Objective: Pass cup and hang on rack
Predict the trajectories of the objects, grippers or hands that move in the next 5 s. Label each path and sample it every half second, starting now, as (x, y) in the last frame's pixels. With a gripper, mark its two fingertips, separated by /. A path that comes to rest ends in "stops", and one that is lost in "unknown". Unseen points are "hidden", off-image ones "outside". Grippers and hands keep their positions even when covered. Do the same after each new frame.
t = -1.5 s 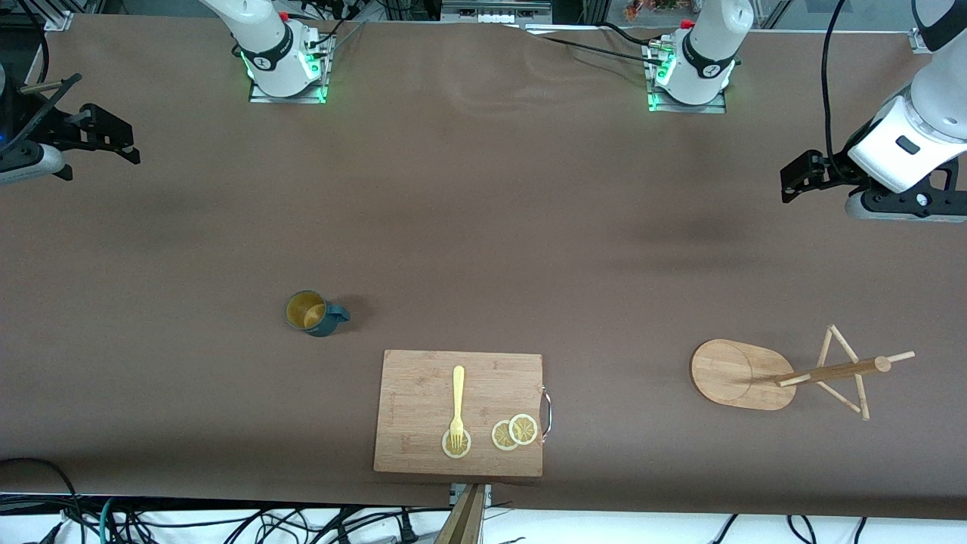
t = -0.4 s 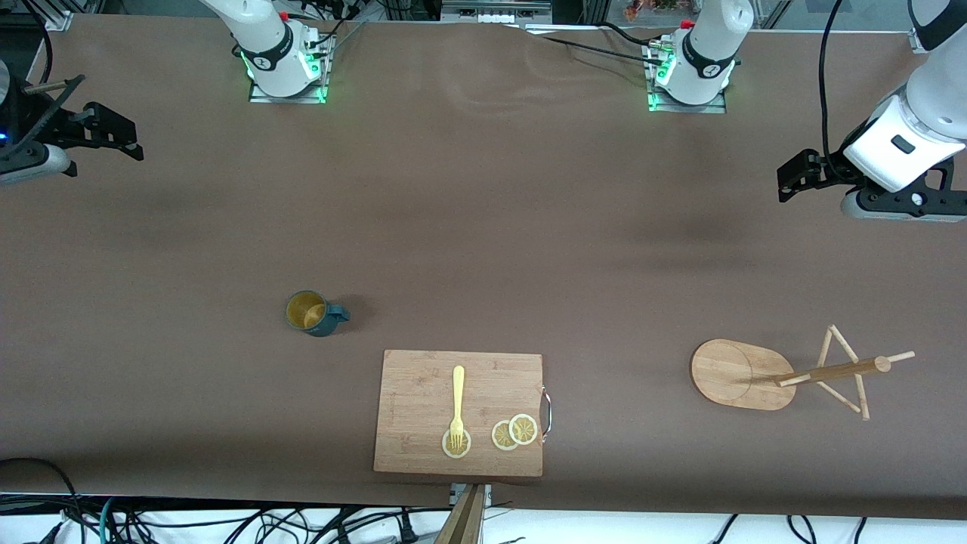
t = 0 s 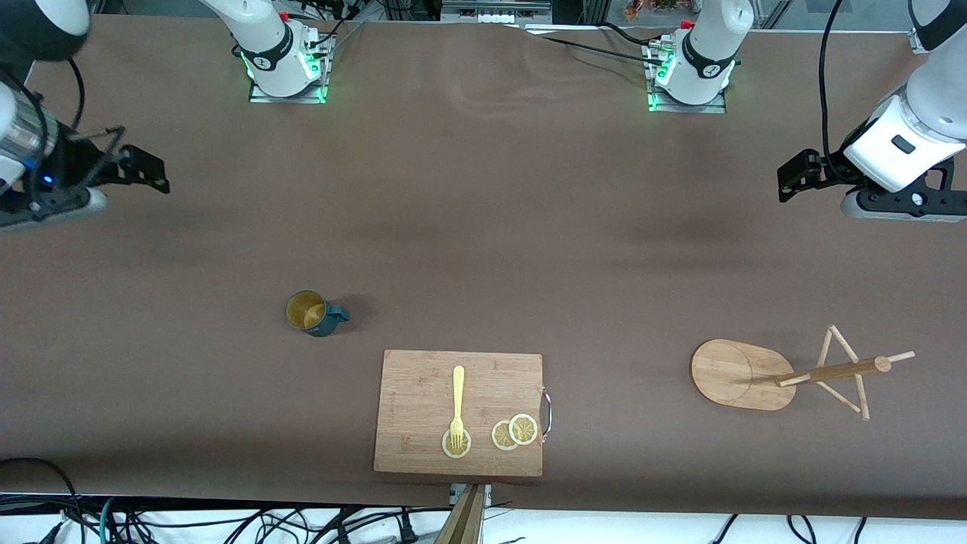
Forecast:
teal mug with yellow inside: (313, 314) (313, 314) (313, 314) (313, 314) (314, 314) (348, 313) (413, 288) (480, 263) (547, 237) stops
robot's left gripper: (782, 196)/(844, 199) (783, 196)/(845, 199) (783, 196)/(845, 199) (783, 196)/(845, 199) (783, 196)/(845, 199) (783, 196)/(845, 199) (783, 196)/(845, 199) (782, 196)/(844, 199) (782, 195)/(843, 198) (754, 175)/(808, 192) (722, 174)/(754, 213)
robot's right gripper: (109, 201)/(165, 188) (201, 272)/(247, 261) (238, 307)/(281, 298) (255, 319)/(295, 311) (283, 319)/(300, 316) (320, 314)/(322, 313) (422, 284)/(423, 283) (508, 243)/(509, 243) (527, 236)/(528, 235) (525, 237)/(531, 235) (514, 240)/(541, 234)

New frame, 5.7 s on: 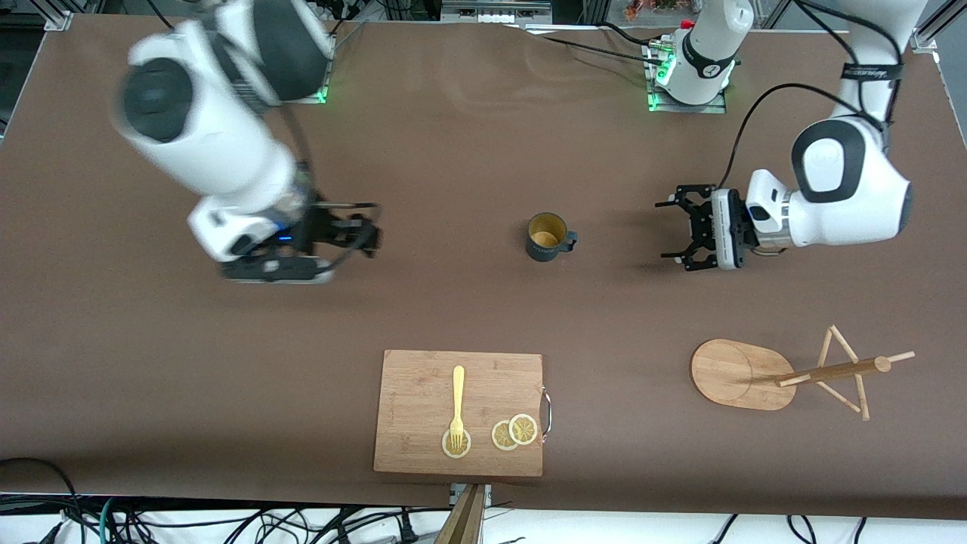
teal mug with yellow inside: (547, 237) (547, 237) (547, 237) (547, 237) (550, 239) (573, 241) (647, 243) (732, 258) (794, 284) (823, 305) (817, 309)
robot's left gripper: (657, 208)/(662, 253) (609, 235)/(612, 276) (582, 227)/(586, 267) (573, 225)/(575, 259) (565, 237)/(565, 245) (584, 244)/(585, 253) (668, 238)/(668, 248) (757, 246)/(757, 254) (820, 268)/(819, 272) (845, 289)/(841, 287) (841, 296)/(838, 292)
robot's right gripper: (308, 250)/(363, 251) (155, 190)/(210, 194) (130, 155)/(186, 158) (86, 167)/(144, 170) (83, 162)/(141, 165) (74, 161)/(134, 163) (98, 175)/(156, 176) stops

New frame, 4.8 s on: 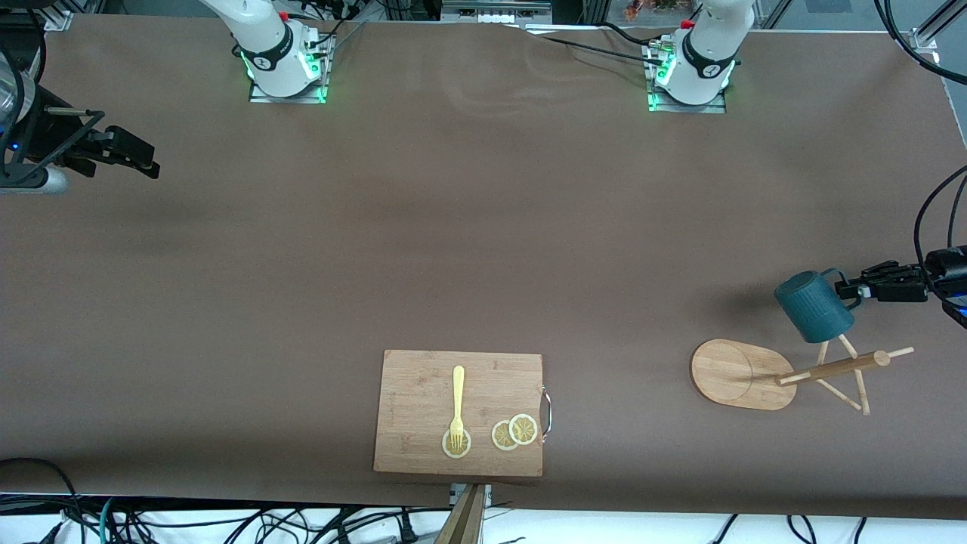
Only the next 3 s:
teal mug with yellow inside: (814, 307) (822, 313) (829, 324) (832, 333) (823, 337) stops
robot's left gripper: (838, 292)/(835, 288) (845, 299)/(843, 295) (853, 311)/(852, 306) (856, 317)/(855, 311) (867, 318)/(871, 300) (859, 296)/(899, 288) (814, 265)/(874, 268)

